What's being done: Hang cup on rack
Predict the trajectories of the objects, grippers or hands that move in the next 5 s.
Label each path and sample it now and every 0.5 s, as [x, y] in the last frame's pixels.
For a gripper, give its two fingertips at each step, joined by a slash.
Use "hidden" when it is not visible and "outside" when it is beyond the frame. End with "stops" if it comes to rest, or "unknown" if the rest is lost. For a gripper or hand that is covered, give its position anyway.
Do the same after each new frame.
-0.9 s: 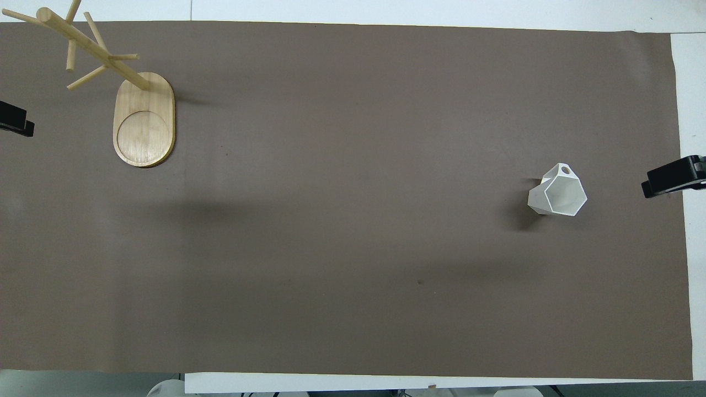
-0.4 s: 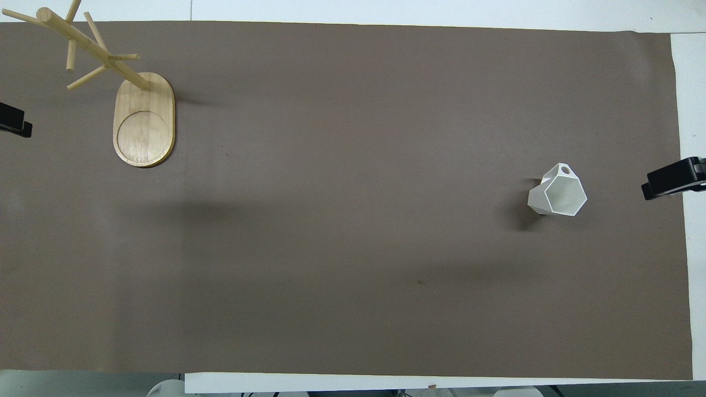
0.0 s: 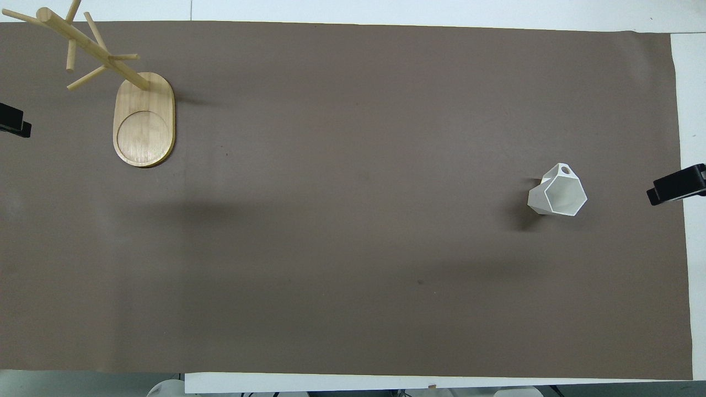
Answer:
white faceted cup: [557, 192] [557, 192] [557, 192] [557, 192] [557, 192] [557, 192] [557, 191] [559, 192] [558, 193] [551, 190] [505, 158]
robot's right gripper: outside/[657, 196] outside/[701, 204] [649, 166]/[647, 206] [601, 177]/[600, 217] [573, 181]/[572, 221] [566, 175]/[564, 214] [557, 175]/[555, 214] [552, 175]/[550, 214] [543, 181]/[542, 220] [539, 183]/[538, 215] [490, 146]/[491, 179]

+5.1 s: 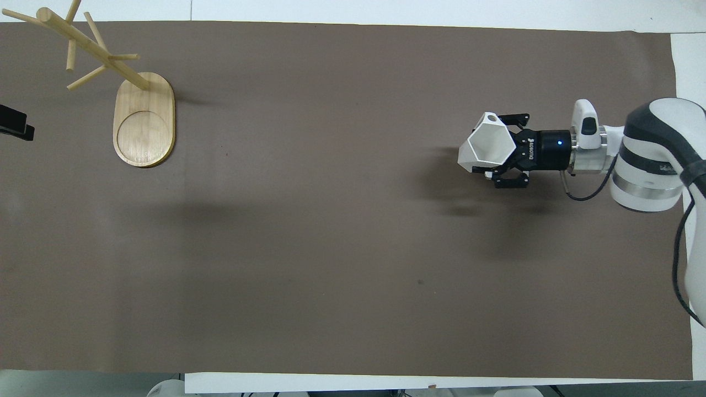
white faceted cup: [487, 144] [427, 113] [381, 111] [364, 116] [361, 116] [352, 114] [330, 101] [276, 81] [198, 71] [153, 70] [139, 71]
robot's left gripper: [24, 133]/outside [136, 140]/[80, 142] [285, 117]/[236, 138] [348, 113]/[302, 132] [342, 127]/[327, 133] [336, 128]/[334, 129] [309, 112]/[308, 113] [242, 75]/[241, 76] [163, 76]/[162, 78] [147, 88]/[146, 89] [118, 94]/[112, 104]
robot's right gripper: [470, 134]/[469, 168] [414, 102]/[407, 136] [372, 106]/[363, 142] [361, 108]/[351, 144] [358, 109]/[347, 144] [354, 109]/[343, 145] [368, 94]/[354, 140] [430, 104]/[423, 150] [536, 119]/[531, 163] [652, 129]/[627, 168] outside/[659, 172]

